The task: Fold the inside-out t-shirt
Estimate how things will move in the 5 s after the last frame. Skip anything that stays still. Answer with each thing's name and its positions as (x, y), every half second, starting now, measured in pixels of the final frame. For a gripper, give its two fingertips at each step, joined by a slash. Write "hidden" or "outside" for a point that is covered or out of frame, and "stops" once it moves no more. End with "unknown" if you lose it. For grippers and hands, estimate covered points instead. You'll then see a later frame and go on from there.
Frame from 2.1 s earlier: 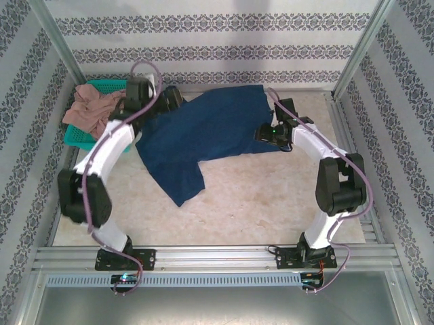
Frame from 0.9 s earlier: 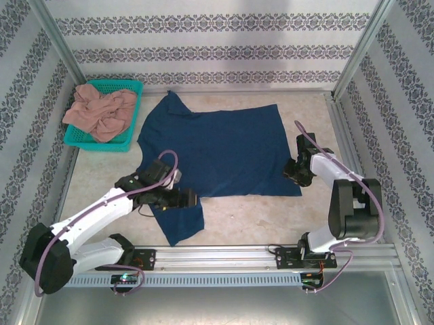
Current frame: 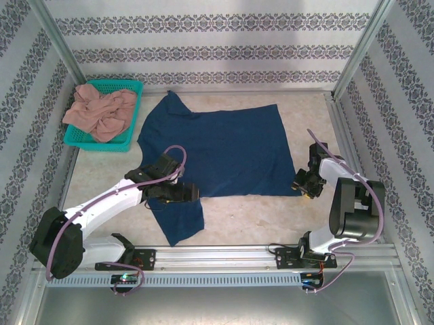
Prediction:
navy blue t-shirt: (210, 158) (210, 158) (210, 158) (210, 158) (210, 157) (211, 150) (212, 143) stops
robot's left gripper: (176, 197)/(195, 197) (165, 205)/(185, 204) (162, 234)/(180, 235) (167, 241)/(175, 242) (173, 235)/(173, 235) (169, 184)/(169, 184) (164, 151)/(164, 151) (166, 141)/(166, 141) (165, 135)/(167, 134) (156, 143)/(167, 137) (169, 154)/(178, 149)
robot's right gripper: (295, 188)/(304, 194) (298, 188)/(299, 189) (296, 187)/(296, 187) (295, 186)/(295, 186) (296, 189)/(297, 189) (301, 168)/(301, 168) (298, 151)/(298, 151) (292, 148)/(292, 148) (289, 143)/(292, 144) (264, 136)/(275, 138) (232, 145)/(243, 144)

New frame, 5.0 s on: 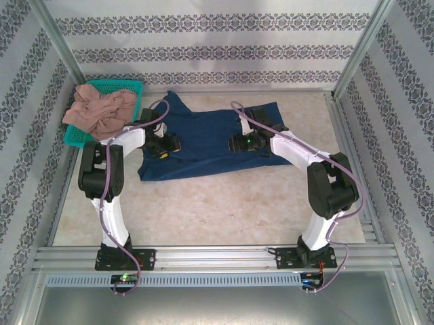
robot's left gripper: (169, 154)/(178, 149) (186, 133)/(188, 132) (171, 143)/(184, 139) (143, 158)/(157, 152) (141, 162)/(155, 156) (134, 161)/(149, 155) (141, 157)/(154, 151) (153, 150)/(163, 147) (159, 149)/(160, 149) (153, 154)/(155, 153) (134, 157)/(145, 151)
robot's right gripper: (232, 145)/(243, 144) (241, 148)/(251, 148) (235, 149)/(246, 149) (197, 136)/(207, 139) (197, 134)/(197, 134) (190, 128)/(190, 128) (187, 135)/(188, 135) (189, 135)/(189, 135) (190, 135)/(191, 135) (189, 136)/(190, 136) (175, 204)/(178, 201)

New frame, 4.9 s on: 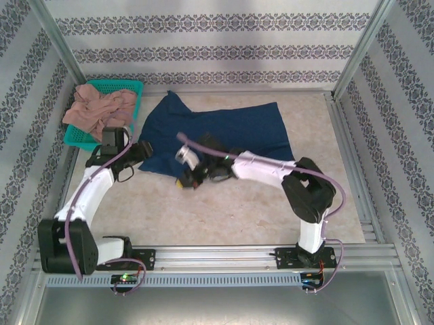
navy blue t-shirt: (213, 139) (210, 148) (210, 148) (209, 149) (209, 149) (208, 149) (207, 150) (206, 151) (206, 151) (208, 150) (209, 149)
robot's left gripper: (137, 154)/(148, 149) (167, 192)/(182, 190) (190, 201)/(199, 202) (172, 198)/(173, 198) (168, 207)/(170, 207) (166, 210)/(168, 210) (163, 212)/(166, 212) (157, 210)/(166, 209) (158, 218)/(161, 217) (158, 205)/(158, 205) (152, 204)/(152, 204)
robot's right gripper: (179, 184)/(179, 183) (216, 165)/(222, 163) (243, 163)/(251, 164) (269, 148)/(280, 152) (265, 146)/(273, 149) (273, 145)/(273, 145) (280, 152)/(281, 152) (284, 156)/(285, 156) (284, 156)/(284, 156) (296, 162)/(297, 162) (296, 167)/(296, 167)

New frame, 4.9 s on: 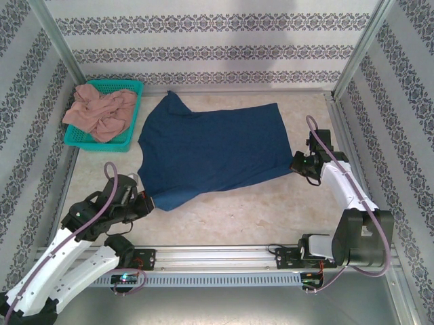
navy blue t-shirt: (209, 150) (209, 147) (211, 144) (212, 142) stops
robot's left gripper: (151, 204)/(152, 204) (152, 185)/(153, 185) (152, 164)/(152, 164) (156, 148)/(156, 148) (156, 141)/(156, 140) (151, 139)/(151, 139) (151, 137)/(161, 132) (163, 158)/(174, 152) (166, 163)/(177, 157) (173, 154)/(175, 153) (180, 136)/(180, 136)
robot's right gripper: (296, 167)/(297, 167) (294, 157)/(294, 157) (290, 148)/(291, 148) (287, 143)/(287, 143) (288, 141)/(288, 141) (289, 142)/(289, 142) (283, 138)/(290, 141) (271, 139)/(281, 142) (270, 142)/(280, 145) stops

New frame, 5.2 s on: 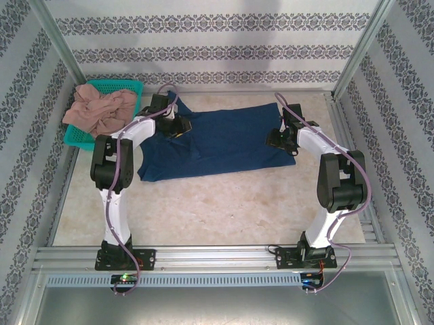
navy blue t-shirt: (212, 140) (212, 140) (212, 140) (212, 140) (212, 140) (213, 146) (214, 161) (215, 170) (215, 173) (217, 180) (217, 181)
robot's left gripper: (183, 132)/(188, 129) (172, 137)/(182, 133) (172, 139)/(182, 135) (177, 128)/(186, 124) (165, 150)/(176, 146) (163, 174)/(174, 169) (160, 200)/(172, 194) (167, 179)/(179, 173) (168, 195)/(180, 190) (163, 163)/(177, 158) (166, 136)/(179, 132)
robot's right gripper: (270, 143)/(280, 146) (266, 145)/(276, 147) (263, 145)/(274, 148) (264, 147)/(275, 149) (269, 150)/(279, 154) (276, 156)/(283, 163) (282, 188)/(290, 196) (275, 175)/(284, 181) (279, 183)/(287, 189) (278, 161)/(289, 167) (282, 137)/(294, 144)

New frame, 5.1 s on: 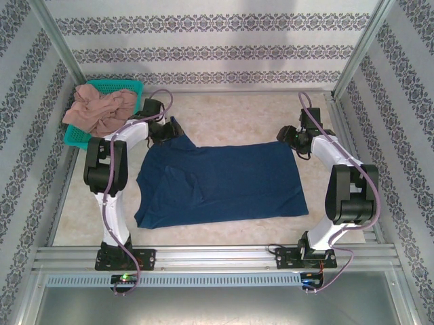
robot's left gripper: (167, 139)/(179, 134) (170, 144)/(179, 141) (176, 141)/(177, 141) (175, 138)/(175, 138) (169, 127)/(179, 125) (167, 139)/(178, 136) (170, 146)/(177, 144) (174, 143)/(174, 143) stops

